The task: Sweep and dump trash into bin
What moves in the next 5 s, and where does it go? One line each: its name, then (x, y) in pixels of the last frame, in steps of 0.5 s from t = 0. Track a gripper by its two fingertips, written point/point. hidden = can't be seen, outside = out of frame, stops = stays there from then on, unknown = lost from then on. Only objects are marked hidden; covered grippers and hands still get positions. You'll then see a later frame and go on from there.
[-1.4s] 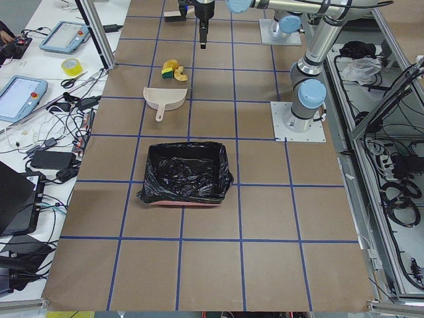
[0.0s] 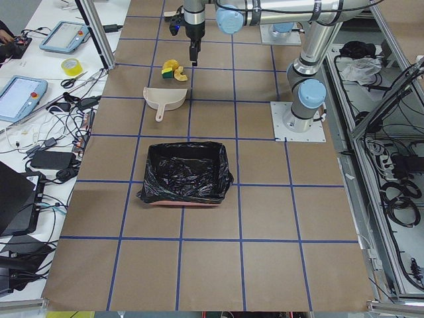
robot's left gripper: (195, 65)/(198, 52) (190, 89)/(194, 75) (176, 97)/(188, 85) (163, 101)/(180, 96) (154, 106)/(172, 105) (151, 111)/(169, 110) (152, 113)/(167, 112) (158, 114)/(165, 113) stops
robot's right gripper: outside outside outside (198, 4)/outside (199, 11)/(196, 5) (198, 12)/(195, 6) (197, 12)/(194, 7) (196, 12)/(194, 7) (195, 11)/(194, 9) (194, 11)/(194, 9) (191, 16)/(191, 14)

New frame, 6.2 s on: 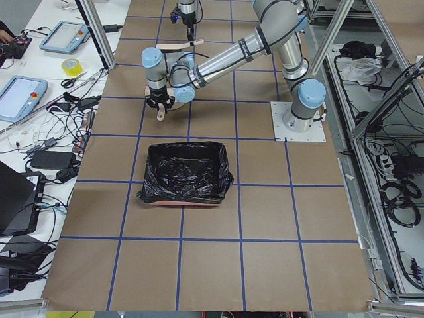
beige hand brush with black bristles: (176, 48) (176, 56) (175, 64) (175, 68) hidden hidden (185, 57) (191, 63) (194, 67) (190, 65) (185, 63)
yellow and green sponge: (167, 73) (167, 78) (168, 84) (169, 91) stops
robot's right gripper: (192, 47)/(192, 45) (194, 54)/(194, 52) (192, 65)/(193, 62) (193, 76)/(193, 73) (194, 81)/(194, 79) (193, 61)/(194, 59) (202, 59)/(203, 56) (207, 67)/(210, 65) (208, 76)/(210, 73) (202, 80)/(204, 78) (194, 83)/(196, 81)

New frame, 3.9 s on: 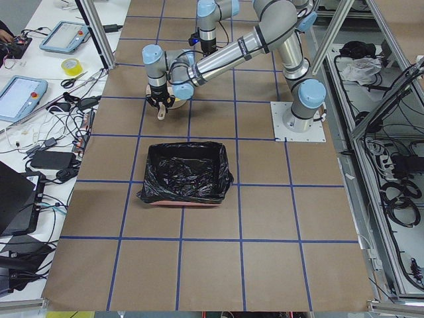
beige dustpan: (167, 98) (167, 97) (167, 97) (167, 96) (166, 93) (172, 91) (180, 102) (189, 126) (196, 149) (198, 166) (198, 179)
beige hand brush with black bristles: (195, 68) (191, 65) (186, 63) (182, 61) (178, 50) (176, 31) (177, 17) (178, 10) (179, 6) (178, 9) (178, 11)
yellow and green sponge: (169, 95) (169, 95) (169, 94) (170, 93) (171, 87) (176, 88) (184, 101) (194, 124) (201, 146) (199, 160) (198, 171)
orange-yellow toy potato: hidden hidden hidden hidden hidden hidden hidden hidden (195, 139) (191, 157) (187, 170)
robot's left gripper: (160, 112)/(167, 112) (160, 111)/(166, 111) (160, 110)/(166, 111) (160, 110)/(166, 110) (160, 108)/(166, 108) (163, 111)/(170, 111) (173, 116)/(180, 115) (183, 147)/(192, 147) (184, 174)/(193, 174) (183, 196)/(193, 196) (176, 192)/(186, 192)
robot's right gripper: (209, 74)/(211, 71) (204, 79)/(206, 77) (195, 83)/(197, 81) (196, 72)/(199, 70) (193, 54)/(195, 51) (190, 32)/(191, 29) (192, 13)/(193, 10) (194, 5)/(194, 3) (193, 5)/(194, 3) (191, 10)/(192, 8) (191, 11)/(192, 9)

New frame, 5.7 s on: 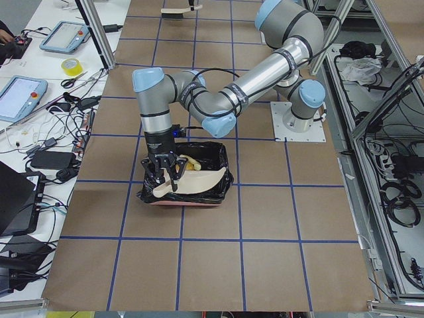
beige dustpan: (193, 182) (188, 166) (183, 150) (178, 132) (172, 114) (168, 101) (167, 100) stops
robot's left gripper: (165, 191)/(175, 191) (157, 180)/(167, 182) (157, 160)/(166, 161) (153, 133)/(161, 134) (156, 119)/(163, 119) (157, 114)/(164, 114) (157, 110)/(163, 110) (157, 111)/(163, 111) (155, 111)/(168, 111) (159, 98)/(174, 96) (171, 76)/(186, 70)
robot's right gripper: (192, 12)/(192, 10) (193, 13)/(193, 11) (191, 12)/(192, 7) (190, 5)/outside outside outside outside outside outside stops

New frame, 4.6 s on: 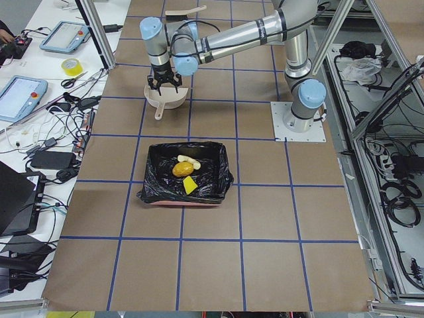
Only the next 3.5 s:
robot's left gripper: (161, 95)/(176, 92) (173, 73)/(188, 67) (183, 66)/(194, 54) (189, 61)/(192, 46) (193, 53)/(194, 39) stops

